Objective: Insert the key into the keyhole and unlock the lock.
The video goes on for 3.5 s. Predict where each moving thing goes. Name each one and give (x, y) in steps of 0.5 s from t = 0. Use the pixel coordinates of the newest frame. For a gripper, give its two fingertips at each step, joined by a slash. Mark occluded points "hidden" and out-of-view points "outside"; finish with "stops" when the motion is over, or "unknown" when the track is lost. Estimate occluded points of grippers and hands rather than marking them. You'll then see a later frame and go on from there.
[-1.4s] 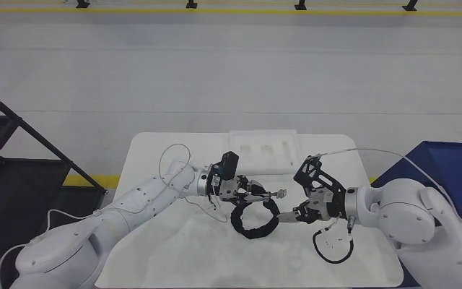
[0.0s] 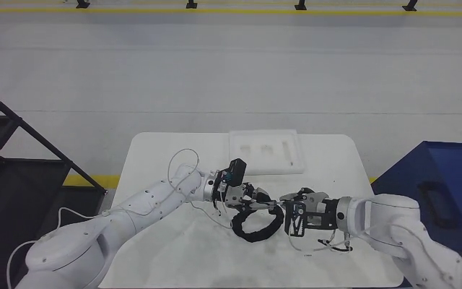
small silver key: (280, 204) (276, 202) (272, 200) (269, 198) stops
robot's left gripper: (271, 202)/(271, 204) (272, 202)/(272, 203) (270, 200)/(270, 202) (256, 198)/(256, 200) (254, 177)/(253, 200) (241, 130)/(238, 174) (228, 102)/(226, 149) (223, 98)/(222, 146)
robot's right gripper: (281, 205)/(282, 196) (280, 201)/(280, 200) (276, 202)/(277, 201) (273, 210)/(284, 186) (270, 209)/(284, 177) (271, 184)/(278, 144) (276, 148)/(283, 105) (277, 143)/(284, 100)

